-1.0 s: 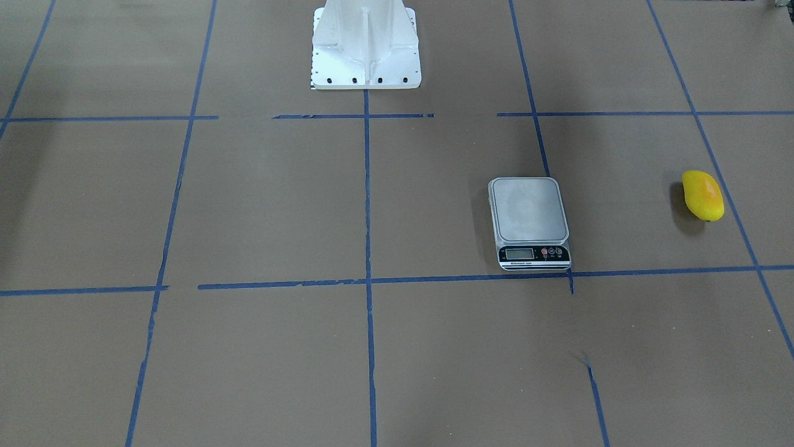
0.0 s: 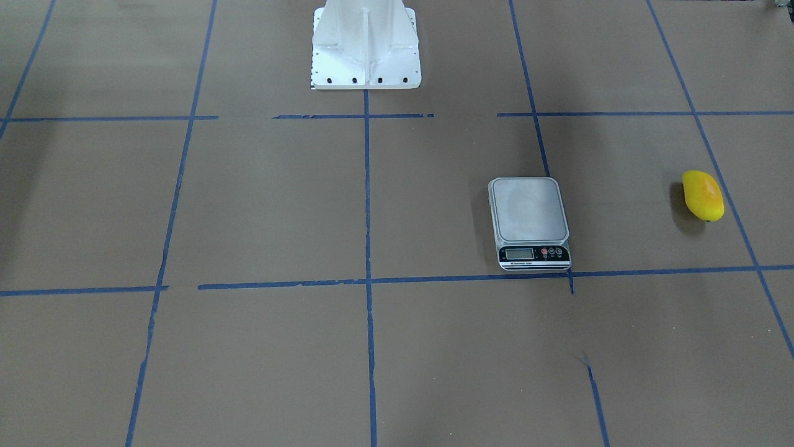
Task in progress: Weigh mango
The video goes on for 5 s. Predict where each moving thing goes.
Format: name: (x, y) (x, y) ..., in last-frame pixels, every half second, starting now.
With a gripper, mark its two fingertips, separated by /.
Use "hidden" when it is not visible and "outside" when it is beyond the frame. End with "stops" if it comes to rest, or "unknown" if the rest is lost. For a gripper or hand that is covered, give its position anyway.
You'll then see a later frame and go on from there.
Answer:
yellow mango: (703, 196) (703, 196) (703, 196) (703, 196) (681, 197) (656, 197) (618, 198) (559, 201) (526, 202) stops
black robot gripper: outside outside outside (690, 195)/(725, 194) (667, 195)/(702, 194) (642, 196)/(678, 194) (603, 198)/(640, 195) (544, 202)/(580, 200) (549, 201)/(585, 198) (636, 196)/(675, 188) (723, 190)/(765, 178)

